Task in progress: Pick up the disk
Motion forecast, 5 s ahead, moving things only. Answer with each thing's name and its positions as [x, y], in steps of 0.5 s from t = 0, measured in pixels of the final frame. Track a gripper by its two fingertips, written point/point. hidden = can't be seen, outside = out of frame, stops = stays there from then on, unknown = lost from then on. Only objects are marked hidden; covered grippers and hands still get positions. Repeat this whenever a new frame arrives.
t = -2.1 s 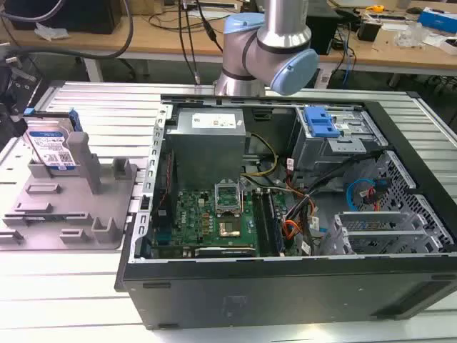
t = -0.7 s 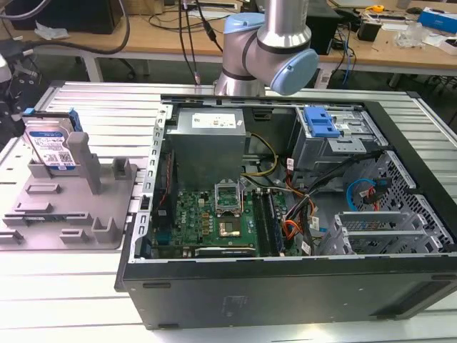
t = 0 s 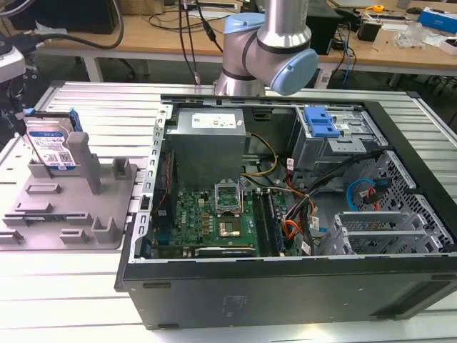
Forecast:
black two-finger gripper: [24, 134]/[0, 130] [31, 131]/[0, 133] [36, 128]/[0, 135] [36, 128]/[0, 138] [35, 126]/[0, 141] [34, 126]/[0, 143] [32, 125]/[1, 144] [30, 125]/[5, 145] [27, 124]/[8, 145] [27, 123]/[8, 145] [31, 118]/[12, 138]

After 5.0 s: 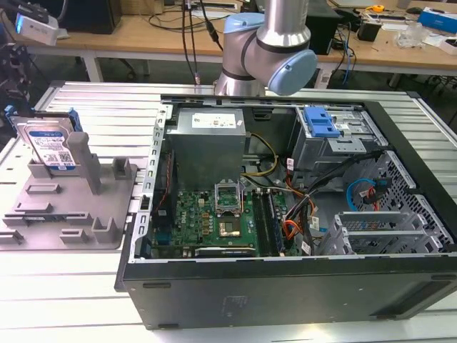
black two-finger gripper: [31, 118]/[12, 138] [41, 105]/[24, 120] [47, 95]/[29, 111] [49, 91]/[31, 107] [49, 92]/[31, 107] [49, 92]/[31, 107] [43, 93]/[26, 108] [39, 95]/[22, 110] [37, 99]/[20, 115] [35, 104]/[18, 120] [35, 107]/[20, 122]

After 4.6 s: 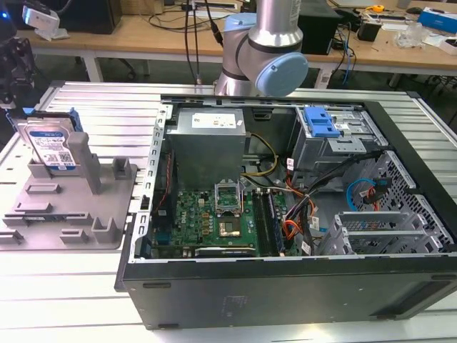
black two-finger gripper: [34, 105]/[18, 121] [36, 107]/[20, 123] [37, 109]/[22, 125] [38, 112]/[24, 127] [39, 114]/[25, 130] [41, 116]/[27, 132] [41, 117]/[28, 134] [41, 118]/[28, 134] [40, 118]/[28, 134] [38, 121]/[28, 133] [38, 121]/[29, 133]

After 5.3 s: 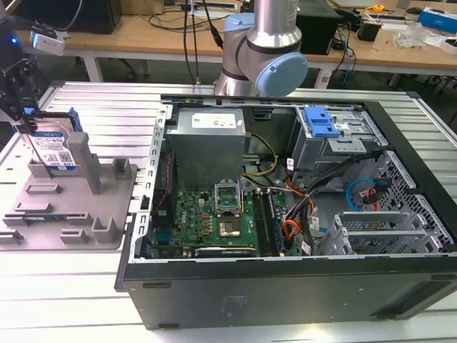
hard disk in blue caddy: [49, 142] [49, 142] [49, 142] [49, 142] [47, 136] [43, 126] [40, 116] [36, 106] [30, 92] [24, 76] [18, 61]
black two-finger gripper: [38, 121]/[29, 133] [38, 122]/[29, 134] [38, 123]/[29, 134] [36, 125]/[30, 134] [32, 117]/[26, 126] [26, 104]/[20, 114] [20, 91]/[13, 102] [14, 78]/[7, 90] outside outside outside

